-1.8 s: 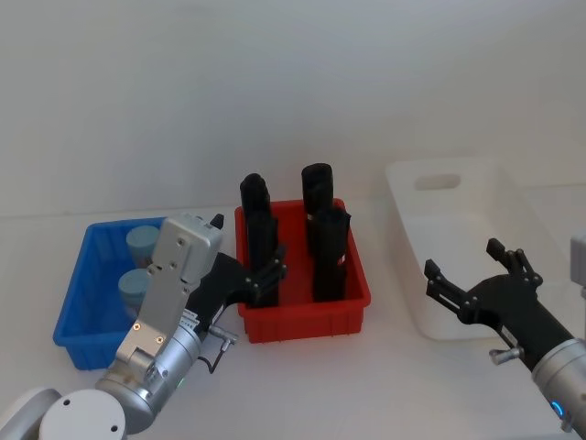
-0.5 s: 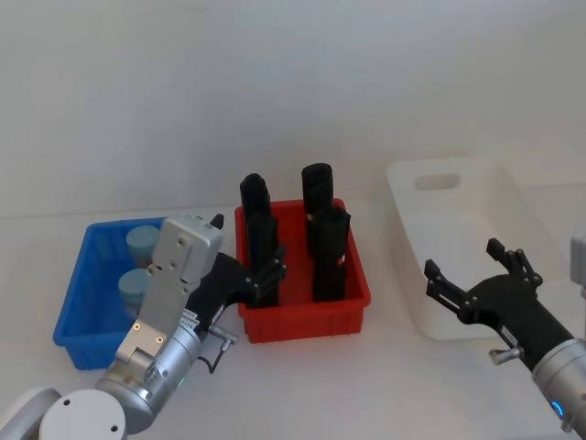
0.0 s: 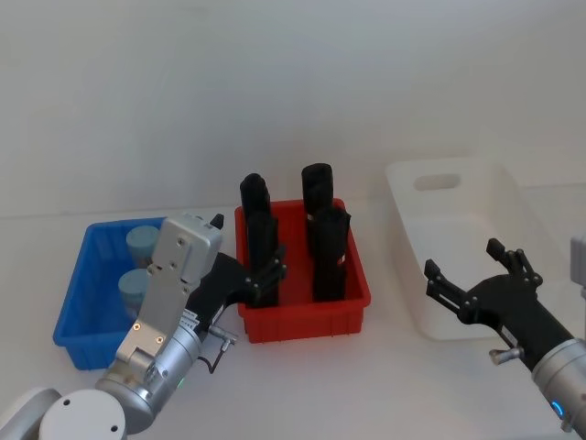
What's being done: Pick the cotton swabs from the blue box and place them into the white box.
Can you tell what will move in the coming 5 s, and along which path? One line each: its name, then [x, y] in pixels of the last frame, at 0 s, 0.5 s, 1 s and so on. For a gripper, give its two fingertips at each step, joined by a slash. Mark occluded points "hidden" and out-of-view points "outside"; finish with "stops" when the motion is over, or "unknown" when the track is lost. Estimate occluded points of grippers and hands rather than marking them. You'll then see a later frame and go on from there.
cotton swab jar with blue lid: [140, 298] [140, 298] hidden [140, 298] [140, 298] [140, 298] [140, 298] [140, 298] [139, 297] [147, 277] [163, 253]
robot's left gripper: [219, 223]/[278, 250] [212, 225]/[271, 251] [184, 232]/[241, 253] [144, 232]/[200, 249] [121, 245]/[175, 261] [107, 263]/[160, 276] [102, 271]/[154, 283] [107, 275]/[158, 284] [120, 278]/[153, 283] [124, 260]/[158, 266] [144, 225]/[179, 237]

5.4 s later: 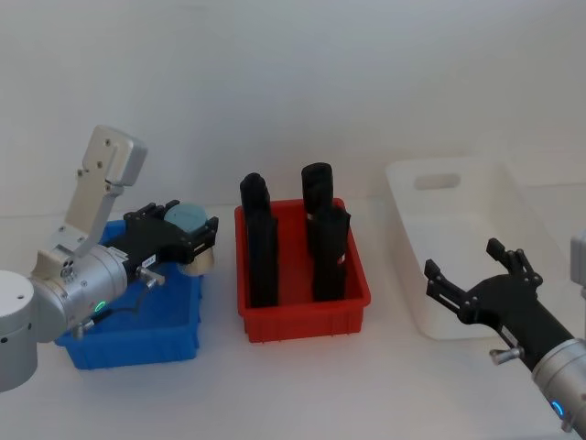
cotton swab jar with blue lid: [191, 239] [249, 243] [291, 254] [303, 258] [309, 260] stops
robot's left gripper: [177, 210]/[211, 226] [240, 211]/[272, 232] [285, 220]/[315, 244] [299, 224]/[329, 249] [303, 225]/[332, 250] [305, 225]/[334, 250] [305, 225]/[334, 250] [305, 225]/[334, 250] [305, 225]/[334, 250] [303, 223]/[336, 252] [297, 219]/[340, 257]
robot's right gripper: [429, 266]/[488, 244] [429, 266]/[488, 245] [429, 266]/[488, 244] [418, 267]/[476, 243] [375, 281]/[427, 246] [325, 303]/[370, 258] [305, 303]/[347, 258] [288, 294]/[331, 251] [277, 286]/[309, 253] [275, 281]/[302, 254] [279, 280]/[307, 252]

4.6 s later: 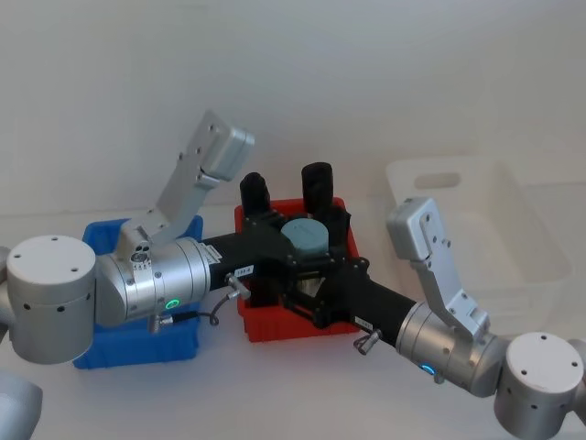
cotton swab jar with blue lid: [307, 260] [312, 259] [355, 247] [406, 231] [470, 211] [501, 217] [492, 252] [482, 286] [480, 293] stops
robot's left gripper: [301, 222]/[338, 254] [297, 219]/[340, 257] [297, 220]/[340, 257] [297, 219]/[340, 257] [297, 219]/[340, 257] [297, 220]/[340, 257] [297, 220]/[340, 257] [297, 220]/[340, 257] [297, 219]/[340, 257] [297, 219]/[340, 257] [285, 220]/[331, 257]
robot's right gripper: [275, 281]/[302, 253] [282, 279]/[310, 252] [318, 265]/[349, 242] [377, 241]/[410, 224] [444, 217]/[481, 206] [484, 213]/[521, 206] [477, 227]/[514, 219] [466, 232]/[519, 220] [473, 215]/[529, 203] [485, 196]/[544, 184] [476, 209]/[535, 195]

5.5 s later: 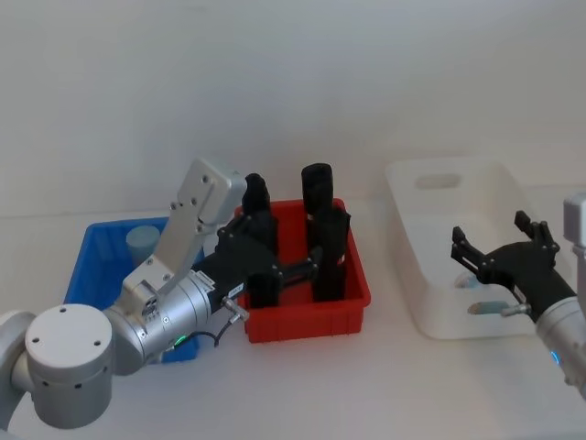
robot's left gripper: [264, 219]/[315, 254] [240, 220]/[295, 252] [220, 223]/[279, 251] stops
robot's right gripper: [457, 232]/[516, 216] [434, 260]/[493, 239] [429, 266]/[488, 245] [429, 265]/[488, 244] [417, 262]/[474, 240] [397, 251]/[449, 228] [367, 249]/[412, 223] [334, 255]/[373, 226] [318, 254]/[355, 225] [308, 250]/[340, 223] [309, 240]/[327, 225]

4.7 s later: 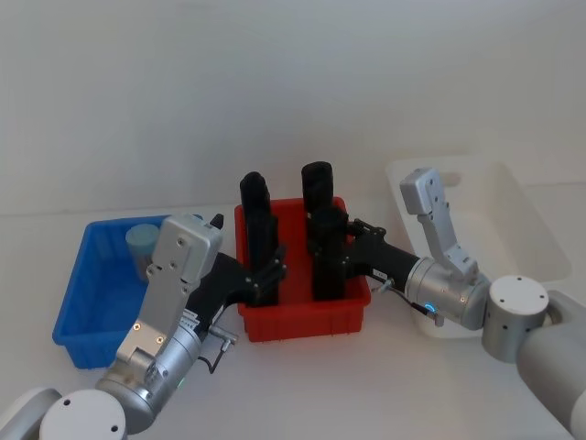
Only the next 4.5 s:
cotton swab jar with blue lid: hidden hidden hidden hidden hidden [480, 293] [480, 293] [486, 296] [505, 289] [508, 288]
black garbage bag roll: [329, 253] [326, 252] [330, 236] [347, 225] [381, 204] [430, 180] [480, 187] [486, 230] [458, 270] [454, 281]
robot's right gripper: [308, 245]/[333, 224] [310, 237]/[327, 223] [315, 219]/[330, 207] [332, 211]/[348, 199] [365, 184]/[384, 173] [418, 157]/[440, 148] [474, 162]/[497, 156] [482, 186]/[509, 180] [454, 195]/[504, 182] [447, 195]/[501, 180]

